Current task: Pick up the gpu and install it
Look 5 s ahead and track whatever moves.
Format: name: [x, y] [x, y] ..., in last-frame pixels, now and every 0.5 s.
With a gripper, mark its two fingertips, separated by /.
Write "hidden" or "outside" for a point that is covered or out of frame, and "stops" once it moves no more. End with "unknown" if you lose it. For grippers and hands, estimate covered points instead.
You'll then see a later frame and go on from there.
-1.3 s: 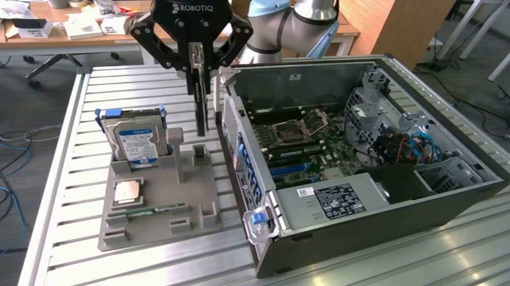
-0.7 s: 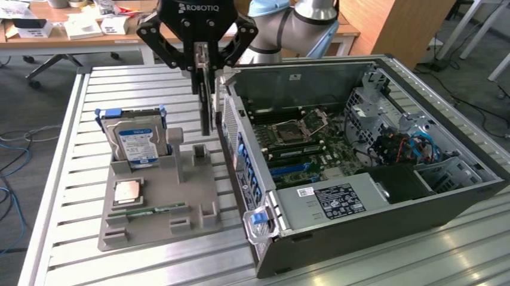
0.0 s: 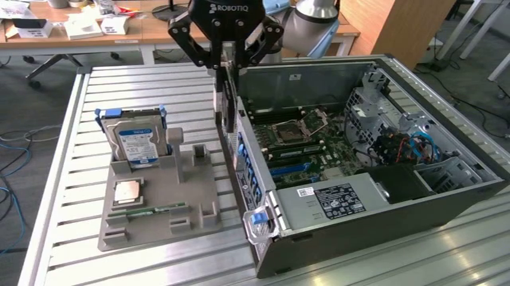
graphics card with black fan: [228, 90] [246, 89] [263, 87] [277, 86] [290, 85] [303, 84] [316, 83] [328, 81] [341, 80] [353, 78] [363, 77]
black Robotiq gripper: [222, 91]/[234, 91] [239, 90]/[252, 89] [256, 89]/[268, 88] [270, 87]/[282, 87] [282, 86]/[294, 86] [296, 85]/[308, 85] [310, 84]/[321, 84] [324, 84]/[334, 83] [337, 83]/[347, 82] [349, 81]/[359, 81] [359, 81]/[369, 80]

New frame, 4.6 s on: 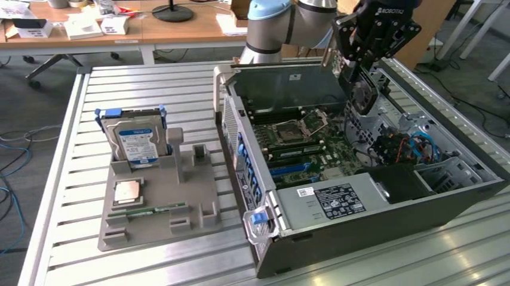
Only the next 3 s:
graphics card with black fan: [355, 78] [365, 77] [373, 76] [381, 75] [380, 76] [379, 79] [379, 81]
black Robotiq gripper: [351, 81]/[362, 80] [361, 80]/[371, 80] [370, 80]/[380, 79] [379, 79]/[388, 79] [377, 82]/[387, 81] [376, 85]/[386, 84] [377, 88]/[386, 87]

